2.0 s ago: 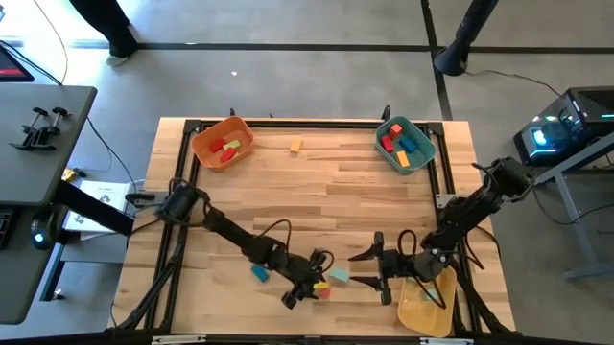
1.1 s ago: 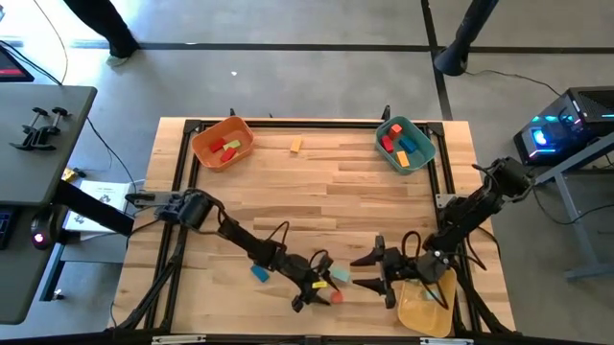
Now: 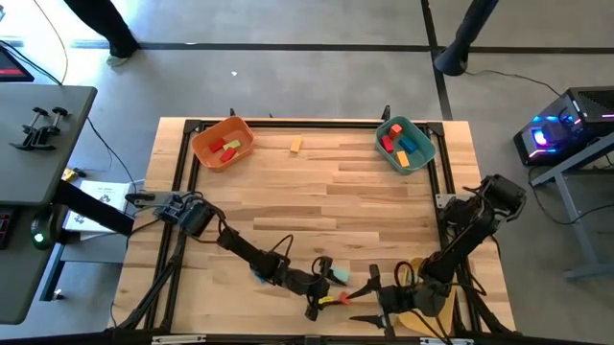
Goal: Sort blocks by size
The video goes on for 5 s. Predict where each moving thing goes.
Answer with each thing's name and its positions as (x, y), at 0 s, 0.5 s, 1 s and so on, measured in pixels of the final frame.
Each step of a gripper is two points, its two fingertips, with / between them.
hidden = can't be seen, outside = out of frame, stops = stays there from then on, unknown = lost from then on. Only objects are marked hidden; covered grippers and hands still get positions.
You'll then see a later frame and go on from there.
robot's left gripper: (346, 288)/(342, 303) (349, 288)/(345, 303) (349, 290)/(345, 303) (349, 297)/(347, 304) (354, 294)/(352, 302) (360, 295)/(358, 303) (362, 291)/(361, 299) (359, 280)/(357, 295) (357, 272)/(357, 287) (354, 271)/(355, 286) (350, 270)/(352, 285)
robot's right gripper: (350, 318)/(346, 300) (359, 326)/(356, 307) (364, 322)/(359, 306) (356, 313)/(352, 299) (349, 309)/(342, 298) (365, 305)/(364, 294) (352, 297)/(351, 289) (384, 321)/(381, 311) (422, 306)/(423, 296) (417, 300)/(418, 289) (409, 292)/(411, 276)

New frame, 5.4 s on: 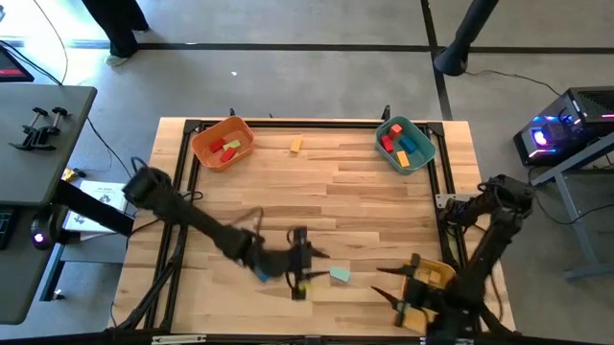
long mint green block: (340, 274) (340, 274) (340, 274) (340, 274) hidden hidden hidden hidden hidden (243, 149) (243, 149)
robot's left gripper: (331, 257)/(331, 270) (342, 284)/(339, 294) (342, 268)/(338, 284) (338, 265)/(336, 279) (336, 266)/(337, 273) (264, 159)/(268, 163) (230, 134)/(235, 137) (231, 145)/(238, 149) (225, 139)/(237, 146) (257, 165)/(265, 175) (269, 170)/(277, 180)
robot's right gripper: (373, 286)/(378, 269) (360, 294)/(364, 276) (363, 299)/(366, 281) (362, 300)/(365, 282) (362, 303)/(365, 284) (347, 267)/(351, 252) (338, 228)/(341, 215) (329, 193)/(333, 181) (308, 182)/(313, 170) (292, 159)/(298, 151) (331, 179)/(331, 178)

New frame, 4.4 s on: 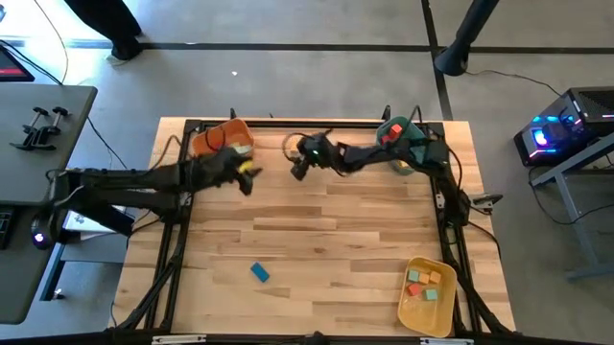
long yellow-orange block: (296, 145) (296, 145) (296, 145) (296, 145) (297, 145) (299, 144) (300, 144) (298, 148) (295, 156) (293, 159) (290, 156)
robot's left gripper: (251, 157)/(260, 166) (264, 172)/(272, 181) (291, 155)/(302, 163) (294, 145)/(303, 153) (294, 140)/(303, 148) (304, 132)/(303, 145) (301, 135)/(298, 145) (287, 150)/(286, 154) (284, 164)/(284, 164) (287, 158)/(287, 165) (289, 154)/(289, 169)
robot's right gripper: (292, 159)/(298, 150) (316, 167)/(316, 166) (340, 196)/(341, 195) (336, 208)/(336, 207) (335, 215)/(335, 215) stops

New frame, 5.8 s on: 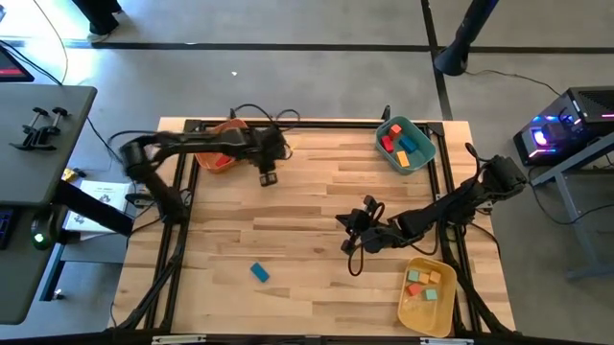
long yellow-orange block: (286, 149) hidden hidden hidden (222, 143) (222, 143) (222, 143) (222, 143) (222, 143) hidden hidden
long blue block: (259, 272) (259, 272) (259, 272) (259, 272) (259, 272) (259, 272) (260, 274) (276, 239) hidden hidden hidden
robot's left gripper: (272, 162)/(273, 166) (229, 136)/(232, 140) (222, 141)/(229, 147) (245, 160)/(250, 169) (256, 250)/(251, 261) (263, 269)/(258, 281) (265, 267)/(256, 281) (273, 258)/(271, 263) (265, 162)/(268, 167) (228, 135)/(236, 141) (250, 143)/(259, 152)
robot's right gripper: (336, 217)/(336, 216) (336, 218)/(336, 218) (335, 215)/(335, 215) (334, 213)/(334, 212) (330, 214)/(330, 214) (323, 216)/(323, 215) (323, 218)/(323, 217) (329, 229)/(330, 228) (339, 226)/(340, 225) (340, 226)/(340, 225) (350, 224)/(350, 223)

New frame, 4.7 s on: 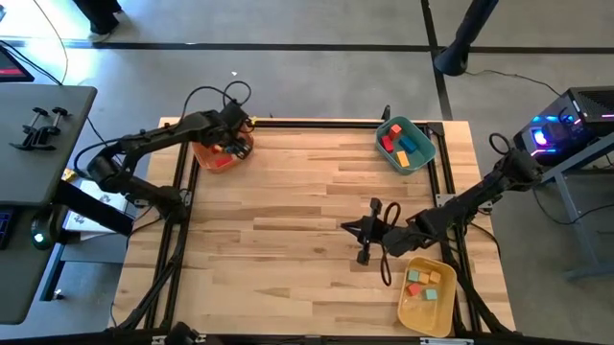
robot's left gripper: (227, 135)/(238, 143) (267, 152)/(273, 162) (262, 159)/(263, 174) (239, 161)/(241, 175) (237, 175)/(237, 188) (241, 183)/(240, 197) stops
robot's right gripper: (341, 226)/(341, 225) (351, 229)/(352, 229) (353, 192)/(353, 191) (379, 187)/(379, 187) (382, 198)/(381, 197) (378, 198)/(378, 198) (390, 188)/(390, 187) (388, 203)/(388, 202) (387, 214)/(387, 214) stops

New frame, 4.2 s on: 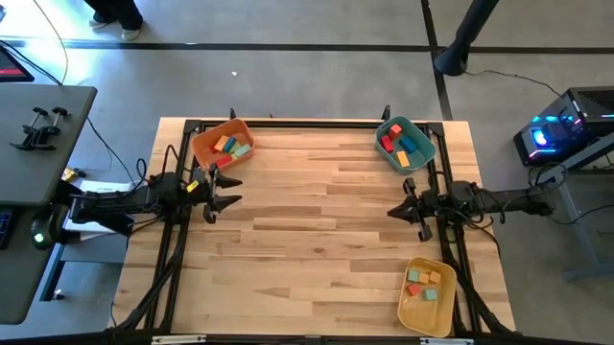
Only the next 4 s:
robot's left gripper: (242, 184)/(242, 196) (242, 184)/(242, 196) (242, 204)/(237, 219) (244, 189)/(243, 204) stops

